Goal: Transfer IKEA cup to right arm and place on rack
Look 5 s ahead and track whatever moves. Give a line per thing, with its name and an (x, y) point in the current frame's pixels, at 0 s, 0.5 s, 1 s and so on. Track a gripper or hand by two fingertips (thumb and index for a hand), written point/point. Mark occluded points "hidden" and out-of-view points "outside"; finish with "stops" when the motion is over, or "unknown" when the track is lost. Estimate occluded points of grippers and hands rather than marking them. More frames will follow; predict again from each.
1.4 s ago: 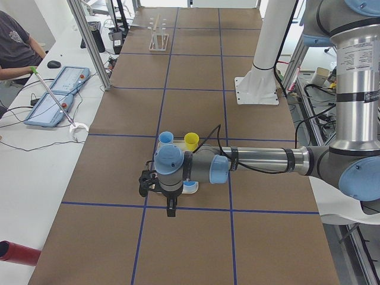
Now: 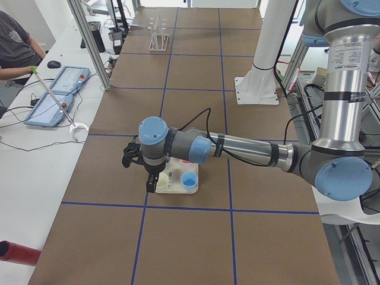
person's hand: (33, 67)/(36, 71) (33, 67)/(36, 71) (33, 67)/(36, 71) (33, 67)/(35, 71) (31, 68)/(33, 71) (25, 69)/(28, 73) (20, 71)/(22, 74) (17, 72)/(19, 75) (19, 72)/(21, 74) stops
robot's left gripper: (154, 190)/(159, 170) (162, 190)/(165, 170) (182, 196)/(183, 176) (187, 194)/(187, 175) (187, 192)/(187, 177) (185, 191)/(185, 177) (186, 190)/(186, 177) (187, 190)/(187, 178) (188, 188)/(189, 184) stops
robot's right gripper: (185, 3)/outside (184, 13)/(184, 8) stops

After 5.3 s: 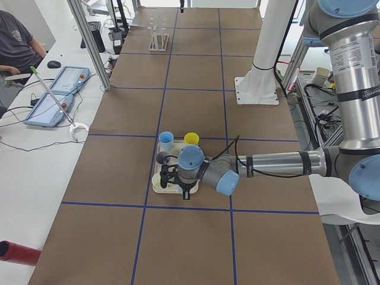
light blue cup: (185, 185) (150, 181) (116, 164) (90, 143) (102, 115) (114, 86) (140, 59) (159, 44) (165, 42) (171, 39) (178, 37)
person's hand: (18, 70)/(20, 74) (20, 69)/(22, 73) (20, 69)/(23, 73) (21, 69)/(23, 73) (21, 69)/(23, 73) (21, 69)/(23, 73) (28, 68)/(30, 72) (27, 57)/(29, 59) (17, 38)/(17, 38) (7, 20)/(5, 16) (4, 15)/(2, 10)
robot's left gripper: (183, 192)/(183, 191) (152, 186)/(152, 186) (112, 175)/(112, 174) (93, 152)/(93, 151) (99, 128)/(99, 127) (121, 90)/(121, 89) (149, 64)/(149, 63) (167, 50)/(167, 49) (171, 44)/(171, 44) (177, 44)/(177, 44) (183, 44)/(183, 43)
robot's right gripper: (182, 13)/(182, 10) (180, 14)/(179, 11) (174, 12)/(173, 7) (164, 2)/outside outside outside outside/(171, 1) outside/(174, 3) (177, 5)/(179, 15) (184, 12)/(184, 23) (193, 18)/(192, 30)

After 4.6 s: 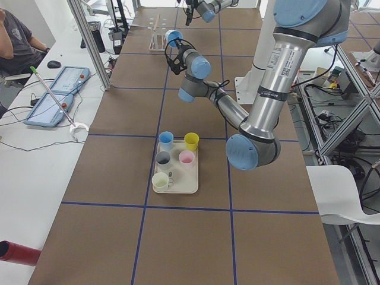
light blue cup: (173, 38) (181, 37) (189, 35) (195, 34) (198, 34) stops
robot's left gripper: (178, 45)/(177, 44) (187, 43)/(187, 42) (195, 42)/(195, 42) (200, 40)/(200, 40) (204, 39)/(204, 39) stops
robot's right gripper: (187, 14)/(187, 25) (195, 19)/(194, 32) (199, 20)/(198, 34) (199, 20)/(198, 34) (198, 19)/(196, 34) (197, 19)/(196, 34) (199, 21)/(198, 36) stops

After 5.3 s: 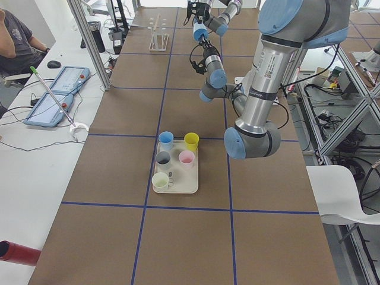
light blue cup: (200, 32) (199, 31) (194, 29) (184, 23) (173, 18) (165, 14) (169, 12) (173, 10) (176, 8) (173, 8) (171, 8)
robot's left gripper: (207, 41)/(203, 36) (209, 45)/(200, 35) (204, 45)/(195, 35) (195, 50)/(188, 37) (184, 53)/(180, 37) (178, 48)/(177, 31) (176, 50)/(177, 33) (176, 52)/(176, 34) (172, 59)/(173, 43) (162, 69)/(165, 55) (160, 76)/(163, 63)
robot's right gripper: (199, 25)/(198, 35) (198, 23)/(197, 34) (193, 21)/(192, 31) (179, 16)/(179, 24) (166, 10)/(167, 15) (165, 12)/(166, 13) (169, 14)/(169, 12) (174, 8)/(173, 4) (176, 9)/(175, 4) (176, 10)/(175, 6) (173, 10)/(172, 5)

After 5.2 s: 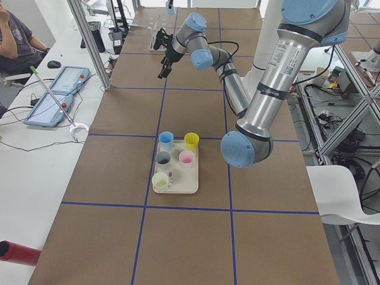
light blue cup: (170, 8) (168, 10) (166, 12) (166, 13) (166, 13) (166, 14) (165, 14) (164, 15) stops
robot's right gripper: (171, 9)/(170, 4) (166, 10)/(165, 5) (166, 12)/(165, 7) (167, 14)/(166, 9) (167, 15)/(166, 10) (166, 14)/(165, 9) (165, 14)/(164, 9) (164, 14)/(163, 9) (165, 16)/(164, 11) stops

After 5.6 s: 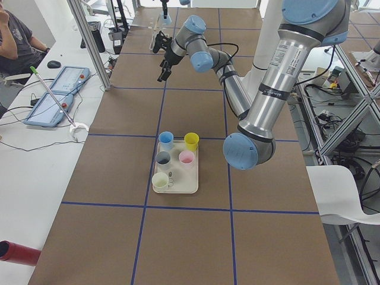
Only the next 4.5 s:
robot's left gripper: (159, 81)/(161, 68) (159, 81)/(161, 68) (159, 81)/(161, 68) (159, 82)/(161, 68) (157, 81)/(160, 68) (151, 87)/(155, 74) (149, 115)/(155, 104) (160, 148)/(165, 133) (173, 161)/(174, 145) (182, 164)/(180, 148)
robot's right gripper: (166, 19)/(165, 14) (165, 20)/(164, 15) (165, 20)/(163, 15) (165, 20)/(163, 14) (163, 17)/(162, 10) (162, 11)/(161, 6) (162, 7)/(162, 2) (161, 6)/(162, 1) (162, 8)/(163, 5) (163, 11)/(164, 8)

